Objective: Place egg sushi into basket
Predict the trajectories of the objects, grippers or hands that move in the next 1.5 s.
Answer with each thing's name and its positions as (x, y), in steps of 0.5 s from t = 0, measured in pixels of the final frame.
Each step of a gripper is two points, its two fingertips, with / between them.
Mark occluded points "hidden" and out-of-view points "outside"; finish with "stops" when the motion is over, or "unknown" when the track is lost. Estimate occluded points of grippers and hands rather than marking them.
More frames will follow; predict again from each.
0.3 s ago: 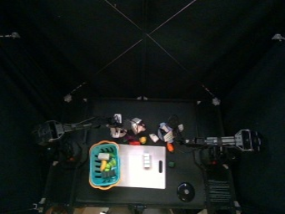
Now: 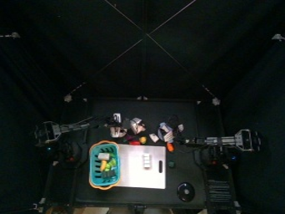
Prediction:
egg sushi piece: (126, 124) (118, 130) (116, 145) (113, 160)
left gripper: (127, 120)/(126, 129) (119, 126)/(118, 134) (117, 141)/(114, 149) (116, 157)/(111, 164)

